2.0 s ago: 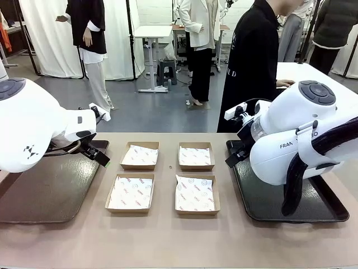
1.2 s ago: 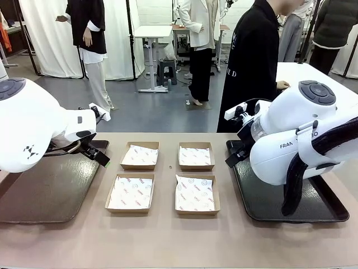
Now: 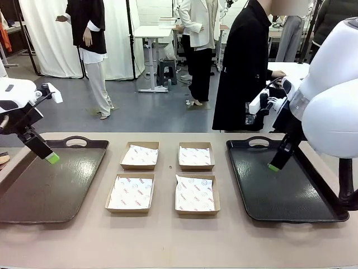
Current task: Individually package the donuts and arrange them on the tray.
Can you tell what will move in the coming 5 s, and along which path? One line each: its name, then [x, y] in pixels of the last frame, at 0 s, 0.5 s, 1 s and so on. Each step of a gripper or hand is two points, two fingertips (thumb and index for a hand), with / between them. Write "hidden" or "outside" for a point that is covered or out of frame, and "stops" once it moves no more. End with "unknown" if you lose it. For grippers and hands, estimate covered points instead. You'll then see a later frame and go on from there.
small black serving tray: hidden [288, 92] [274, 93] [246, 92] [213, 91] [183, 93] [178, 103] [171, 110] [162, 109] [162, 110] [166, 108]
purple donut with white drizzle: [279, 82] [272, 84] [256, 86] [228, 84] [199, 82] [177, 83] [172, 91] [165, 97] [152, 96] [150, 97] [154, 96]
yellow frosted donut: hidden hidden [274, 93] [239, 91] [202, 89] [169, 90] [162, 100] [154, 107] [145, 108] [145, 109] [149, 108]
red frosted donut: hidden hidden [288, 90] [260, 91] [225, 91] [194, 95] [189, 106] [185, 113] [179, 111] [179, 112] [183, 110]
chocolate sprinkle donut: hidden hidden [270, 84] [246, 84] [219, 84] [198, 87] [195, 97] [191, 102] [180, 100] [178, 100] [182, 98]
hand on the left: outside [280, 91]/[276, 97] [258, 91]/[251, 96] [220, 89]/[215, 94] [185, 85]/[180, 89] [156, 83]/[152, 86] [149, 93]/[144, 94] [140, 99]/[135, 100] [126, 102]/[120, 103] [124, 104]/[118, 106] [129, 102]/[122, 104]
hand on the right: [281, 77]/[286, 76] [285, 79]/[290, 78] [285, 84]/[289, 83] [263, 86]/[268, 87] [236, 88]/[241, 91] [214, 94]/[219, 99] [213, 105]/[218, 110] [211, 111]/[216, 115] [204, 107]/[209, 110] [202, 106]/[208, 109] [206, 105]/[212, 107]
robot's left gripper: [54, 161]/[42, 145] [56, 160]/[44, 148] [42, 141]/[38, 150] outside outside outside stops
robot's right gripper: [287, 146]/[273, 167] [281, 151]/[267, 165] [287, 153]/[280, 147] [322, 166]/[319, 153] [345, 169]/[348, 156] [345, 171]/[352, 158] stops

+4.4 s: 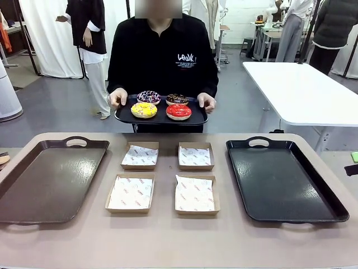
small black serving tray: [161, 110] [165, 108] [170, 107] [173, 105] [176, 103] [178, 102] stops
purple donut with white drizzle: [149, 98] [153, 96] [158, 94] [161, 93] [163, 92] stops
yellow frosted donut: [144, 110] [148, 108] [153, 106] [157, 104] [159, 102] [162, 100] stops
red frosted donut: [178, 112] [182, 110] [186, 108] [189, 106] [192, 104] [194, 102] [194, 101] [193, 101] [192, 101] [193, 101] [195, 102]
chocolate sprinkle donut: [177, 100] [181, 99] [185, 97] [188, 95] [190, 94] stops
hand on the left: [124, 104]/[117, 106] [128, 103]/[121, 105] [132, 101]/[126, 103] [136, 100]/[130, 102] [139, 99]/[133, 102] stops
hand on the right: [201, 106]/[207, 109] [205, 105]/[211, 108] [209, 103]/[215, 106] [212, 102]/[217, 105] [213, 101]/[219, 104] [215, 101]/[220, 103] [215, 100]/[220, 103] [214, 100]/[219, 103] stops
robot's right gripper: [347, 172]/[352, 159] [347, 172]/[352, 159] [347, 172]/[352, 159] [347, 172]/[352, 159] [310, 143]/[305, 131] [270, 123]/[252, 123] [256, 135]/[234, 137] [256, 134]/[234, 136] [256, 134]/[235, 137] [252, 137]/[229, 138] [239, 134]/[214, 135]

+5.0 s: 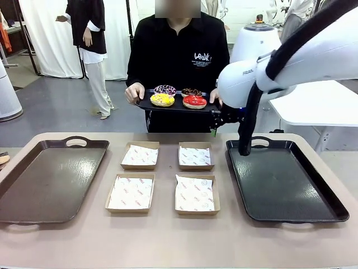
paper-lined cardboard box: [196, 156] [196, 156] [196, 156] [196, 156] [196, 156] [196, 156] [195, 157] [195, 157] [194, 155] [194, 134] [195, 118]
small black serving tray: [178, 101] [177, 101] [174, 101] [169, 99] [167, 98] [171, 96] [171, 96] [172, 96] [172, 97] stops
purple donut with white drizzle: [165, 91] [164, 91] [161, 91] [157, 90] [154, 89] [157, 87] stops
yellow frosted donut: [162, 100] [161, 100] [158, 100] [154, 99] stops
red frosted donut: [195, 102] [192, 102] [190, 102] [185, 100] stops
chocolate sprinkle donut: [191, 94] [190, 93] [187, 93] [182, 91] [180, 90] [182, 89] stops
hand on the left: [142, 98]/[136, 101] [140, 99]/[135, 101] [138, 99]/[133, 101] [134, 98]/[129, 100] [132, 97]/[126, 99] [135, 95]/[130, 98] [136, 95]/[131, 98] [137, 95]/[131, 98] [137, 95]/[131, 98] [136, 94]/[131, 97] [134, 93]/[129, 96]
hand on the right: [211, 102]/[219, 105] [210, 101]/[216, 104] [207, 100]/[213, 103] [202, 98]/[209, 101] [199, 97]/[205, 100] [201, 95]/[208, 99] [202, 95]/[209, 99] [204, 95]/[210, 99] [204, 96]/[210, 100] outside outside
robot's right gripper: [239, 134]/[214, 135] [218, 139]/[196, 138] [220, 140]/[198, 139] [218, 143]/[196, 141] [221, 146]/[199, 144] [219, 156]/[199, 155] [210, 156]/[207, 156] [209, 156]/[207, 156] [209, 154]/[209, 153] [211, 132]/[211, 132] [213, 111]/[213, 111]

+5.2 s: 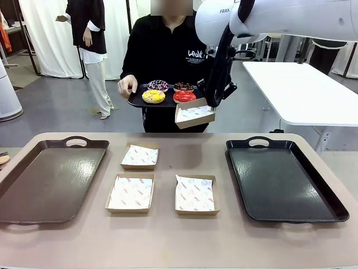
paper-lined cardboard box: [195, 113] [196, 114] [196, 114] [196, 114] [196, 114] [196, 115] [196, 115] [196, 115] [196, 115] [200, 114] [237, 124]
small black serving tray: [169, 96] [168, 98] [169, 101] [170, 102] [171, 102] [172, 102] [171, 104] [168, 105] [167, 106] [168, 105] [173, 101]
purple donut with white drizzle: [158, 86] [158, 89] [158, 91] [154, 74] [171, 92] [189, 109] [192, 113] [192, 113] [192, 113] [196, 112] [232, 122]
yellow frosted donut: [153, 96] [153, 99] [153, 101] [155, 103] [156, 103] [157, 104] [156, 105] [152, 105] [152, 106] [154, 104] [158, 101]
red frosted donut: [185, 98] [183, 100] [184, 101] [185, 102] [186, 102] [187, 101] [186, 103] [183, 104] [183, 105] [185, 104] [188, 101]
chocolate sprinkle donut: [183, 88] [183, 90] [183, 91] [184, 92] [185, 92] [186, 92] [184, 94] [181, 96] [181, 97] [182, 96] [187, 94]
hand on the left: [134, 92]/[128, 96] [152, 89]/[167, 79] [150, 94]/[168, 93] [147, 80]/[166, 73] [164, 98]/[184, 90] [180, 117]/[203, 107] [148, 100]/[144, 105] [132, 101]/[127, 107] [129, 101]/[126, 108] [131, 98]/[128, 106] [136, 94]/[133, 103]
robot's left gripper: outside outside outside outside outside outside outside outside outside outside [33, 102]/[27, 115]
robot's right gripper: [213, 109]/[213, 109] [214, 110]/[214, 110] [214, 110]/[213, 110] [214, 110]/[213, 110] [214, 110]/[213, 110] [214, 110]/[213, 110] [214, 110]/[213, 110] [214, 110]/[213, 110] [214, 110]/[213, 110] [220, 108]/[220, 108] [261, 115]/[260, 115]

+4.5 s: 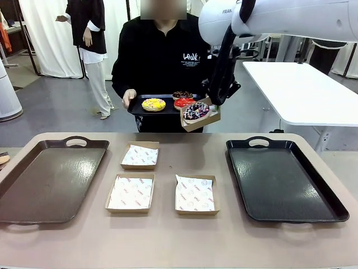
paper-lined cardboard box: [200, 114] [237, 124] [261, 133] [263, 137] [262, 136] [262, 136] [262, 136] [262, 138] [258, 142] [254, 146] [252, 148]
small black serving tray: [168, 105] [173, 101] [178, 99] [180, 98] [179, 98] [178, 98] stops
purple donut with white drizzle: [196, 112] [232, 122] [255, 131] [256, 136] [256, 134] [256, 134] [256, 134] [255, 138] [252, 141] [248, 145] [246, 147]
yellow frosted donut: [154, 104] [158, 101] [162, 98] [164, 97] [163, 97] [162, 98] stops
red frosted donut: [185, 104] [188, 101] [193, 99] [195, 97] [194, 97] [193, 98] stops
chocolate sprinkle donut: [182, 96] [187, 94] [191, 91] [193, 90] [192, 90] [190, 90] stops
hand on the left: [131, 98]/[128, 106] [136, 94]/[133, 103] [141, 91]/[138, 100] [144, 89]/[140, 97] [143, 88]/[139, 97] [142, 89]/[138, 98] [142, 90]/[138, 98] stops
hand on the right: [206, 96]/[209, 103] [212, 94]/[214, 102] [217, 92]/[219, 101] [218, 91]/[220, 99] [216, 91]/[219, 98] [215, 90]/[218, 99] stops
robot's left gripper: outside [33, 102]/[27, 115] [84, 103]/[65, 106] [116, 119]/[95, 117] [132, 139]/[111, 137] [136, 143]/[115, 141] [136, 142]/[115, 141] [135, 143]/[115, 141] [139, 148]/[118, 148] stops
robot's right gripper: [220, 108]/[220, 108] [261, 115]/[260, 115] [280, 131]/[279, 131] [279, 133]/[279, 133] [279, 132]/[279, 132] [279, 132]/[279, 132] [279, 132]/[279, 132] [279, 134]/[279, 134] [271, 142]/[270, 142] [267, 144]/[266, 144] [267, 144]/[266, 144]

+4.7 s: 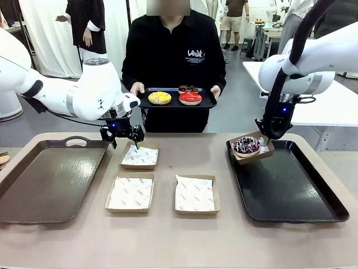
paper-lined cardboard box: [140, 155] [140, 155] [140, 155] [140, 155] [140, 155] [140, 155] [140, 153] [140, 150] [140, 145] [137, 129] [137, 127]
hand on the left: [143, 92]/[136, 98] [143, 92]/[136, 97] [144, 92]/[136, 97] [145, 92]/[136, 97] [145, 91]/[136, 96] [145, 90]/[135, 96] [144, 90]/[135, 95] [144, 90]/[135, 95] [144, 90]/[135, 95] [139, 87]/[131, 95] [148, 85]/[158, 83]
robot's left gripper: [137, 148]/[116, 147] [139, 148]/[117, 148] [136, 147]/[114, 146] [135, 150]/[113, 148] [133, 153]/[114, 152] [132, 153]/[118, 153] [127, 154]/[124, 154] [125, 152]/[125, 152] [125, 141]/[124, 141] [122, 123]/[121, 123] [121, 121]/[121, 121]
robot's right gripper: [267, 144]/[266, 144] [267, 144]/[266, 144] [265, 148]/[265, 148] [267, 146]/[266, 146] [267, 146]/[267, 146] [276, 145]/[259, 145] [277, 145]/[257, 145] [281, 143]/[258, 142] [306, 140]/[289, 129] [342, 149]/[335, 130] [342, 143]/[341, 122]

